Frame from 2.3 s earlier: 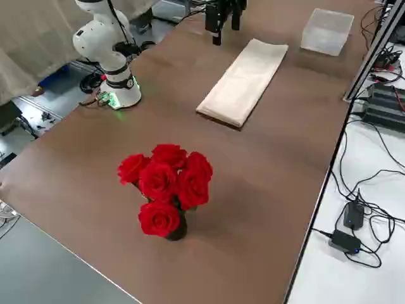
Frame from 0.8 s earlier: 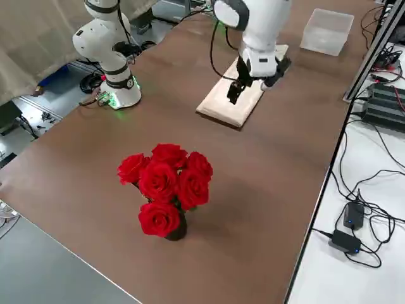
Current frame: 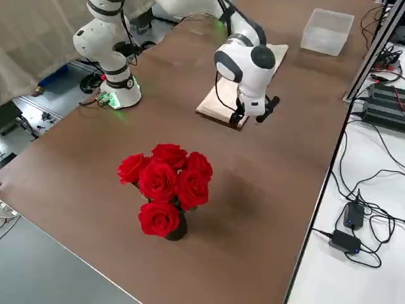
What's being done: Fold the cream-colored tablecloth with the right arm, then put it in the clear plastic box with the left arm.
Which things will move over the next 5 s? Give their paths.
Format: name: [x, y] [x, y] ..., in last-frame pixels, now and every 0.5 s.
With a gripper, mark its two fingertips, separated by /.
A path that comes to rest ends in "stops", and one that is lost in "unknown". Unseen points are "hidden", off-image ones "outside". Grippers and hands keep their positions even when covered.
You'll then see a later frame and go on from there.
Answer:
robot's right gripper: [234, 125]/[246, 110] [223, 128]/[234, 113] [218, 124]/[228, 111] [217, 122]/[226, 108] [215, 124]/[224, 111] [218, 120]/[226, 109] [220, 119]/[223, 113] [222, 116]/[223, 114] [223, 115]/[223, 115] [227, 110]/[227, 110] [231, 99]/[231, 98]

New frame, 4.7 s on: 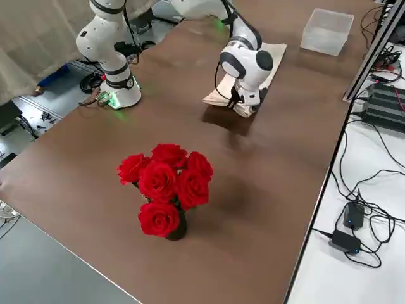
cream-colored tablecloth: [246, 80] [247, 76] [249, 73] [251, 70] [251, 65] [251, 60] [251, 56] [252, 55] stops
robot's right gripper: [229, 106]/[229, 105] [233, 93]/[233, 93] [240, 75]/[241, 75] [246, 64]/[246, 64] [251, 52]/[251, 51] [253, 40]/[253, 40] [252, 34]/[253, 33] [257, 27]/[258, 26] [260, 33]/[260, 33] [261, 29]/[261, 29] [264, 31]/[265, 31]

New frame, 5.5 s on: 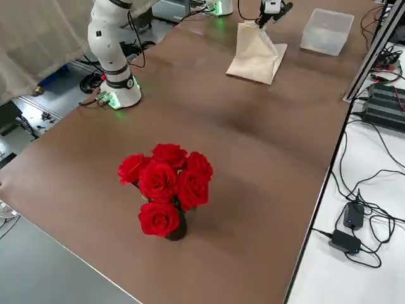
robot's right gripper: [261, 28]/[261, 28] [260, 35]/[260, 35] [260, 38]/[260, 38] [262, 36]/[262, 36] [263, 36]/[263, 36] [262, 36]/[262, 35] [263, 36]/[263, 36] [263, 37]/[264, 35] [264, 36]/[267, 32] [267, 33]/[271, 29] [268, 39]/[272, 35]

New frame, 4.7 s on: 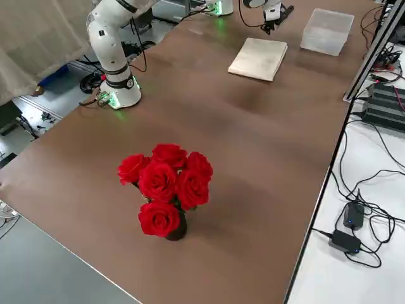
cream-colored tablecloth: [258, 59] [258, 59] [258, 59] [258, 59] [258, 59] [258, 59] [258, 59] [258, 58] [257, 58] [258, 54] [259, 46]
robot's left gripper: outside outside outside [287, 12]/[291, 10] [279, 31]/[282, 29] [275, 43]/[278, 41] [274, 45]/[277, 43] [276, 47]/[278, 46] [277, 46]/[277, 46] [278, 27]/[278, 27] [282, 11]/[282, 11]
robot's right gripper: [268, 34]/[272, 30] [273, 44]/[277, 41] [278, 54]/[282, 51] [281, 61]/[284, 57] [281, 72]/[285, 67] [276, 88]/[280, 83] [271, 100]/[274, 95] [263, 98]/[267, 92] [251, 91]/[257, 83] [240, 80]/[248, 70] [228, 65]/[242, 47]

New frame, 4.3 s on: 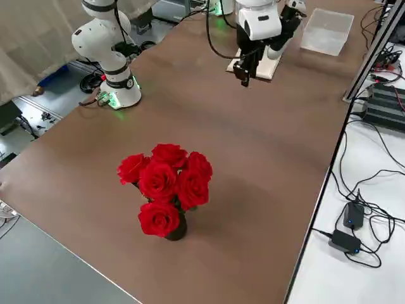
cream-colored tablecloth: [257, 58] [258, 49] [260, 41] [263, 35] [270, 35] [268, 36] [266, 38] [263, 41] [260, 43] [257, 45] [255, 46]
robot's left gripper: [276, 38]/[276, 38] [282, 12]/[283, 12] [273, 15]/[274, 15] [274, 17]/[274, 17] [285, 11]/[285, 11] [279, 16]/[279, 15] [270, 26]/[271, 25] [260, 35]/[260, 34] [247, 41]/[248, 39] [247, 41]/[250, 32] [261, 23]/[266, 14]
robot's right gripper: [245, 84]/[251, 76] [234, 72]/[244, 59] [221, 51]/[237, 33] [217, 40]/[233, 22] [218, 33]/[235, 16] [224, 44]/[240, 26] [226, 50]/[240, 33] [220, 51]/[234, 35] [221, 54]/[235, 38] [222, 56]/[236, 41] [225, 58]/[237, 44]

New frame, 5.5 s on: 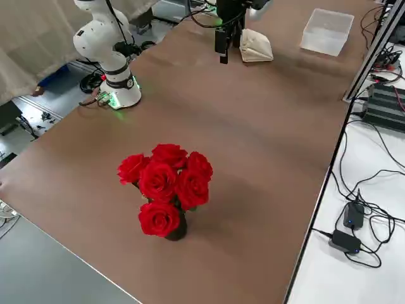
robot's left gripper: outside outside outside outside outside [286, 18]/[297, 22] [278, 32]/[288, 36] [274, 37]/[284, 41] [270, 44]/[280, 48] [267, 46]/[276, 51] [262, 47]/[272, 52]

